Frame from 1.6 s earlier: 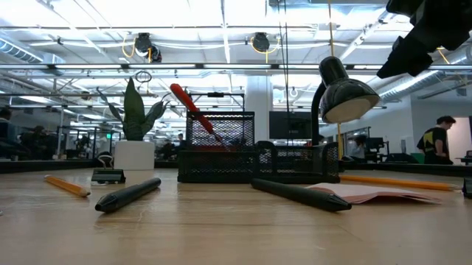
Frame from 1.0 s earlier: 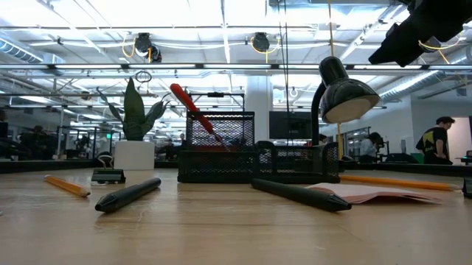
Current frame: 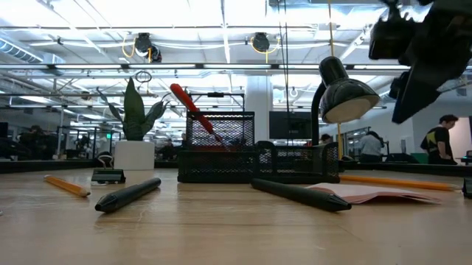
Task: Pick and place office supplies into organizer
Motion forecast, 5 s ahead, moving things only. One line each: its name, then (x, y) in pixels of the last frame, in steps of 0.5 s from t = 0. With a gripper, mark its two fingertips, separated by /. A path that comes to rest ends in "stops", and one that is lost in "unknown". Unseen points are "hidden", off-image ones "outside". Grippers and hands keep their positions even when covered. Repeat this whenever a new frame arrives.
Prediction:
right gripper: (396, 121)/(394, 116) (393, 142)/(390, 138) (390, 163)/(386, 160) (390, 171)/(386, 167) (388, 176)/(384, 172) (388, 178)/(385, 173) (391, 181)/(388, 176) (390, 181)/(388, 177) (386, 181)/(388, 177) (380, 180)/(388, 177) (379, 180)/(389, 177)

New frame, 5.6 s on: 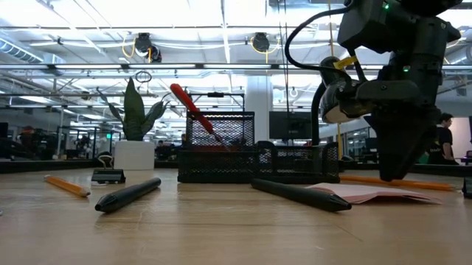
orange pencil: (394, 182) (394, 182) (394, 182) (394, 182) (396, 182) (400, 180) (400, 180) (400, 180) (402, 177) (403, 175) (403, 167)
right gripper: (386, 181)/(398, 177) (389, 182)/(401, 178) (392, 182)/(404, 178) (395, 183)/(407, 179) (398, 183)/(410, 179) (410, 184)/(423, 179) (411, 184)/(422, 179) (412, 183)/(419, 178) (413, 180)/(419, 176) (414, 177)/(419, 173) (414, 169)/(418, 166)

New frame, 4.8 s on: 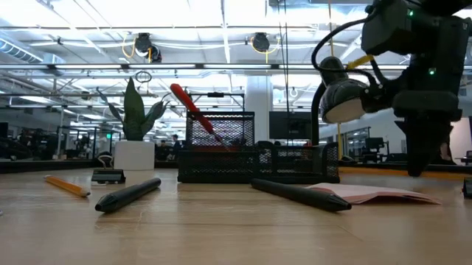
orange pencil: (404, 173) (402, 159) (393, 138) (365, 103) (330, 56) (306, 15) (294, 4) (283, 5) (271, 4) hidden hidden
right gripper: (414, 175)/(419, 172) (412, 161)/(417, 158) (402, 140)/(407, 138) (373, 105)/(377, 103) (334, 58)/(338, 57) (306, 17)/(310, 16) (296, 3)/(299, 2) outside outside outside outside

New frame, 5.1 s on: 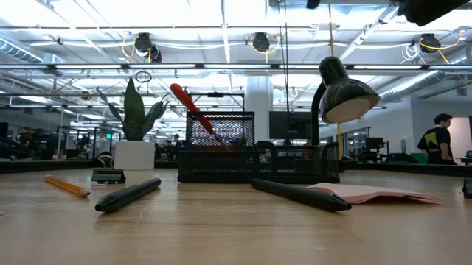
orange pencil: hidden hidden (242, 12) (239, 18) (234, 29) (231, 41) (228, 54) (226, 68) (225, 80) (225, 88) (225, 89)
right gripper: outside outside (240, 12)/(243, 13) (237, 21)/(240, 23) (232, 39)/(236, 41) (228, 55)/(232, 56) (227, 69)/(230, 70) (226, 83)/(230, 84) (226, 94)/(229, 94) (226, 101)/(229, 101) (226, 102)/(229, 102)

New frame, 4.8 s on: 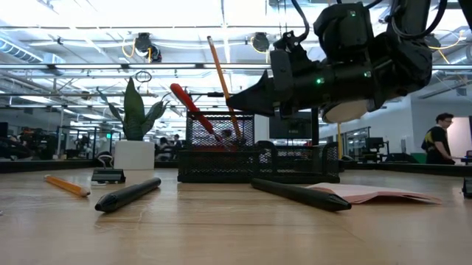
orange pencil: (225, 89) (225, 89) (225, 88) (225, 88) (221, 99) (212, 121) stops
right gripper: (226, 102)/(229, 102) (226, 102)/(229, 102) (226, 102)/(229, 102) (226, 101)/(229, 102) (226, 100)/(229, 103) (227, 91)/(230, 96) (234, 47)/(236, 51) outside outside outside outside

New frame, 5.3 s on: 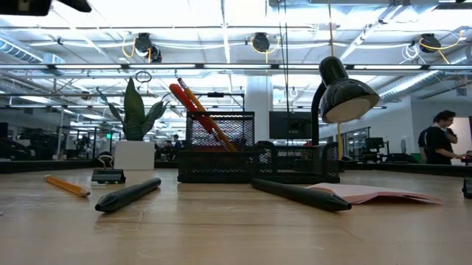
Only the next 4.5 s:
left gripper: (89, 10)/(103, 0) (77, 4)/(94, 0) (81, 37)/(103, 27) (85, 71)/(111, 54) (58, 98)/(86, 88) (62, 117)/(90, 111) (92, 117)/(121, 107) (92, 117)/(120, 108) (54, 133)/(88, 128) (39, 156)/(75, 152)

